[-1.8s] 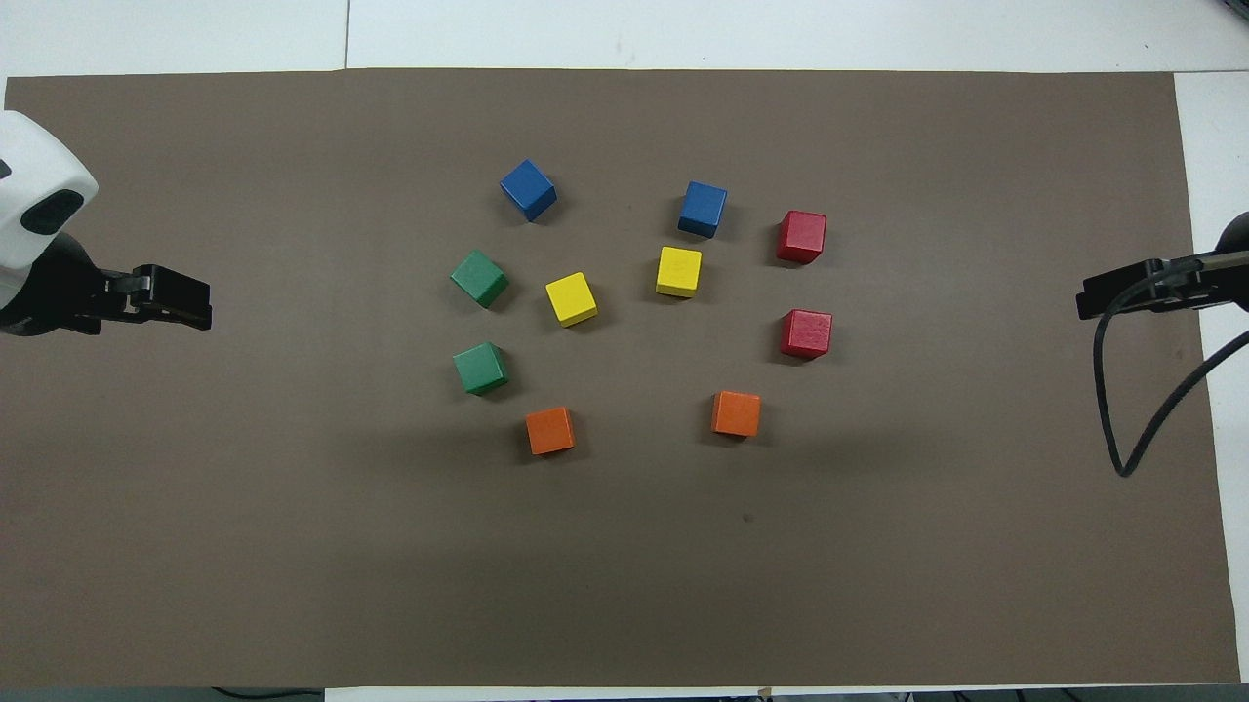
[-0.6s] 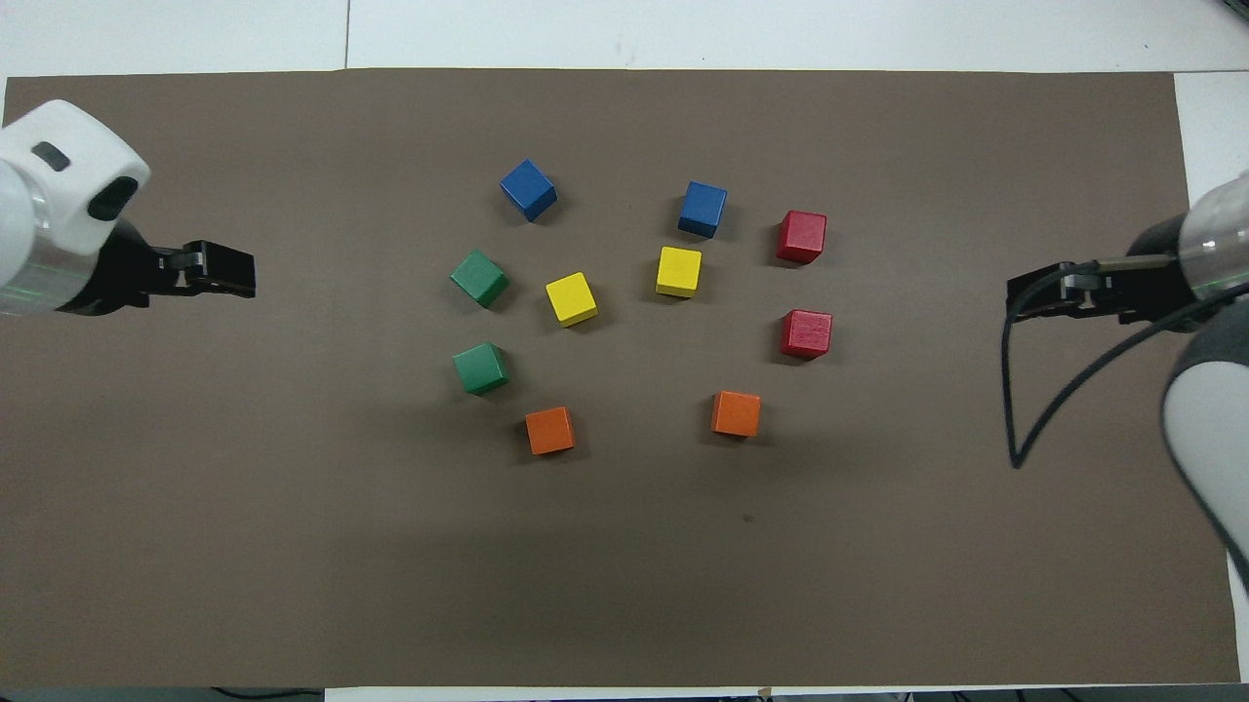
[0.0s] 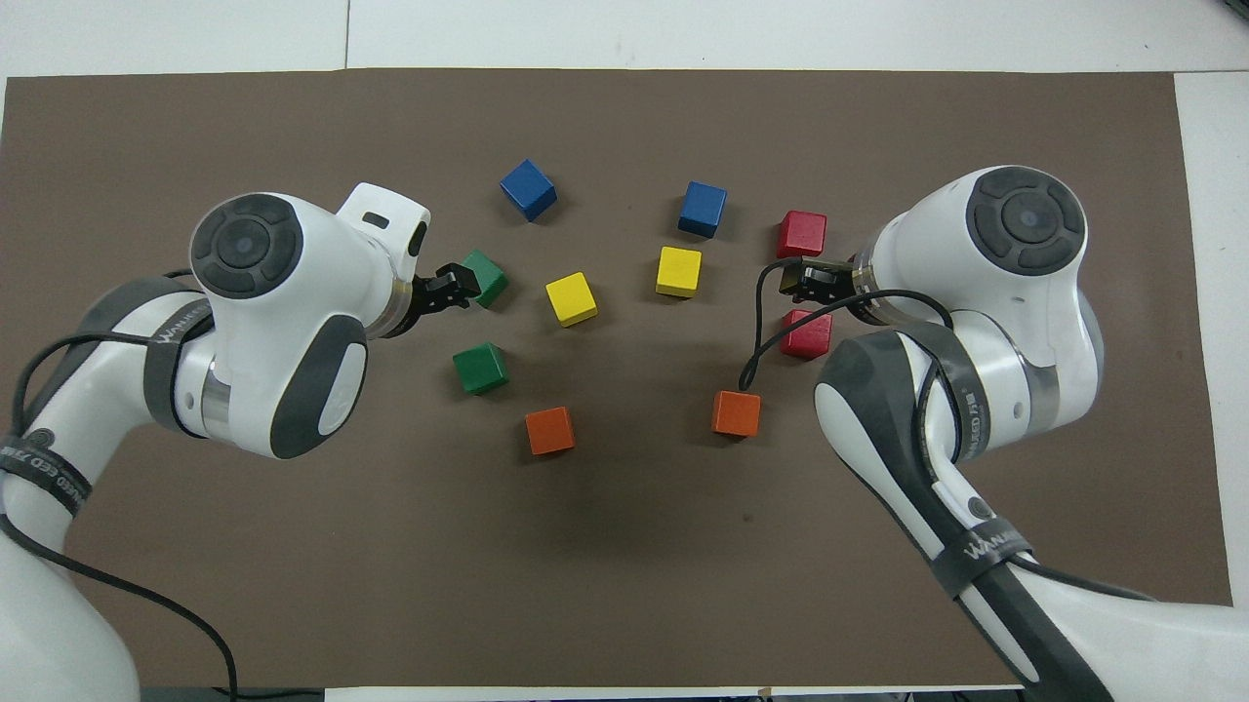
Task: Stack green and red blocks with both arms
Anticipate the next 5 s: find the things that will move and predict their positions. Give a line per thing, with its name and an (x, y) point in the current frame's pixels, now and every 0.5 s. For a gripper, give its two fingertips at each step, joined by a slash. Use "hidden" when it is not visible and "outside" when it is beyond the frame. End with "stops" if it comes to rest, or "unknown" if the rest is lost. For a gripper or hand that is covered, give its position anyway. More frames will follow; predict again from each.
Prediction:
green block: (480, 369) (480, 369) (466, 366) (343, 334) (265, 313) stops
green block: (478, 279) (478, 279) (478, 279) (478, 279) (478, 279) (478, 279) (478, 279) (478, 279) (478, 279) (456, 283) (229, 298)
red block: (806, 333) (806, 333) (806, 333) (806, 336) (844, 325) (966, 320) (1022, 324) (1019, 326) (1019, 326) hidden (1019, 326)
robot's left gripper: (470, 299)/(402, 329) (501, 331)/(437, 359) (496, 350)/(461, 368) (338, 305)/(296, 312) (287, 303)/(247, 305) (292, 306)/(237, 310) (369, 240)/(301, 272) (476, 226)/(424, 274) (496, 243)/(448, 290) (457, 266)/(424, 288) (235, 288)/(190, 294)
robot's right gripper: (869, 311)/(795, 292) (852, 326)/(782, 307) (838, 341)/(772, 323) (819, 344)/(782, 335) (907, 323)/(866, 319) (1046, 327)/(1005, 328) (1032, 332)/(993, 332) (1036, 330)/(991, 331) (1067, 282)/(993, 287) (905, 260)/(831, 247) (845, 248)/(778, 233)

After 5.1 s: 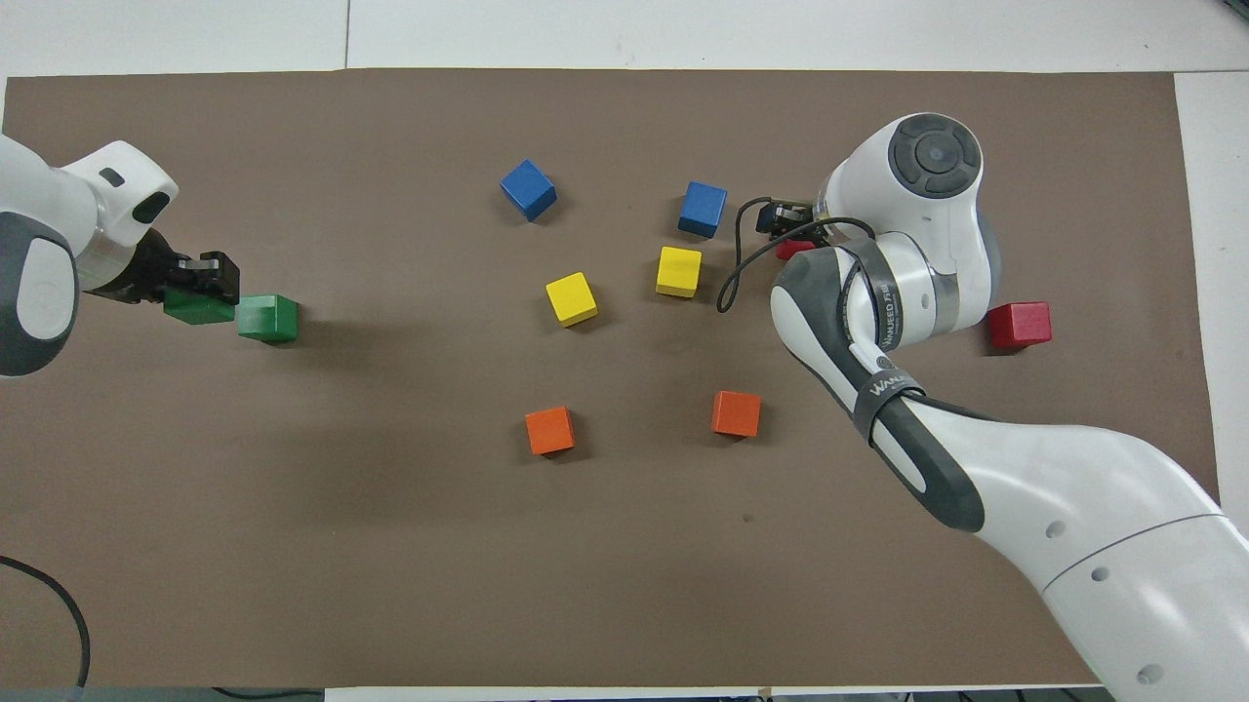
green block: (197, 300) (233, 308) stops
red block: (802, 236) (802, 236) (802, 236) (802, 236) (816, 230) (950, 252) (1047, 293) (1059, 304) (1050, 316) stops
robot's left gripper: (227, 292)/(182, 297) (260, 302)/(218, 303) (268, 306)/(227, 306) (279, 309)/(214, 308) (235, 296)/(155, 295) (191, 312)/(99, 311) (198, 344)/(98, 341) (192, 336)/(94, 336) (194, 326)/(97, 327) stops
robot's right gripper: (843, 248)/(777, 233) (838, 247)/(773, 233) (839, 246)/(774, 231) (821, 244)/(781, 235) (825, 244)/(789, 236) (970, 249)/(927, 244) (1073, 302)/(1031, 300) (1061, 308)/(1019, 306) (1057, 319)/(1016, 318) stops

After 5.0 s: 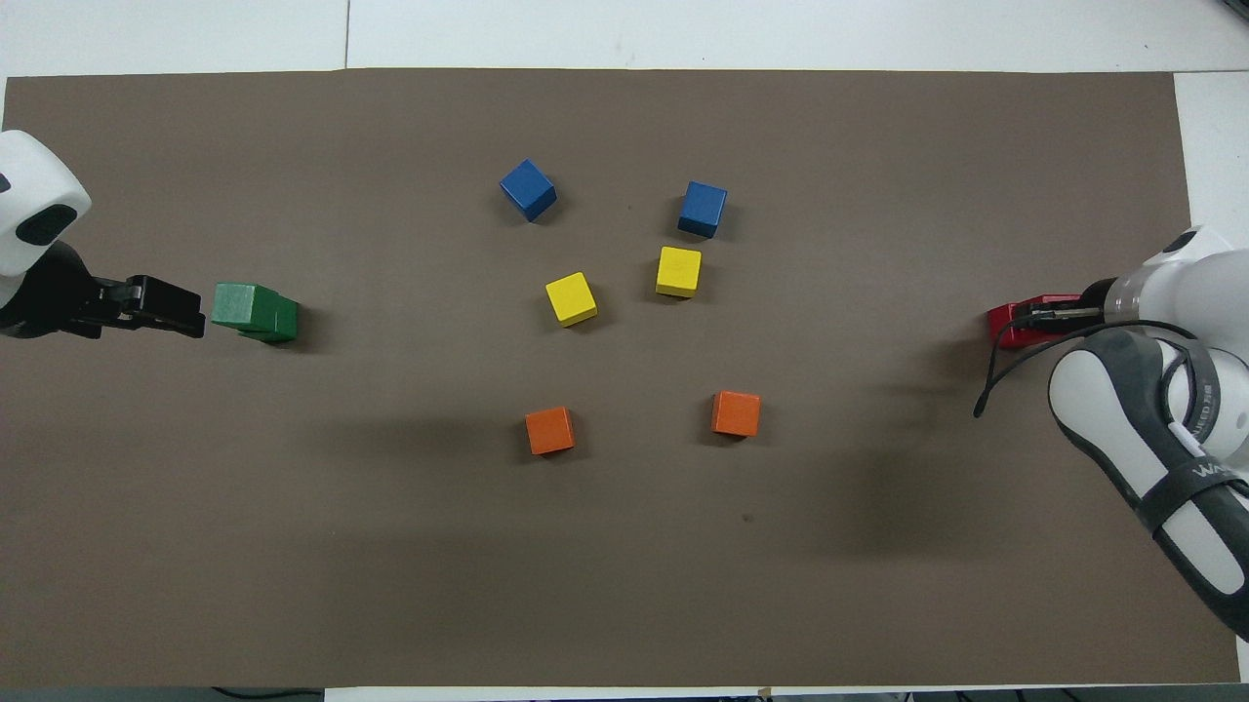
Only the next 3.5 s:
robot's right gripper: (1062, 319)/(1021, 319) (1087, 312)/(1014, 311) (1126, 263)/(1040, 270) (1211, 279)/(1106, 292) (1220, 300)/(1114, 314) (1212, 300)/(1107, 313) (1223, 299)/(1116, 312) (1224, 298)/(1116, 312)

